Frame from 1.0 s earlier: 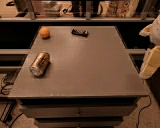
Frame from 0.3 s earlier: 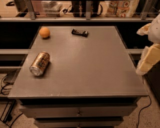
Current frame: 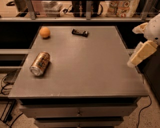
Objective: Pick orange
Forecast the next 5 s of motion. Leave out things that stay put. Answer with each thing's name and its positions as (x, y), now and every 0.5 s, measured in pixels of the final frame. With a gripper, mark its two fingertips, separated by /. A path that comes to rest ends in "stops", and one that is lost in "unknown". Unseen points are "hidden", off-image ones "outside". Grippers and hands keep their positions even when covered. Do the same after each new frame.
robot gripper: (130, 65)/(133, 31) (109, 54)/(116, 26) (95, 48)/(105, 24) (85, 45)/(96, 23) (75, 43)/(88, 23) (67, 42)/(81, 24) (59, 42)/(74, 25) (52, 42)/(67, 26) (46, 44)/(62, 29) (40, 42)/(55, 28) (37, 41)/(52, 27)

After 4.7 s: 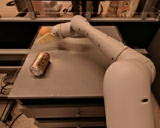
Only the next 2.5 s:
orange fruit: (45, 32) (45, 32) (44, 32) (44, 33) (45, 32) (51, 25)
robot gripper: (38, 42)/(53, 27) (36, 40)/(51, 27) (35, 39)/(50, 27) (35, 36)/(46, 28) (38, 33)/(44, 28) (44, 26)/(49, 22)

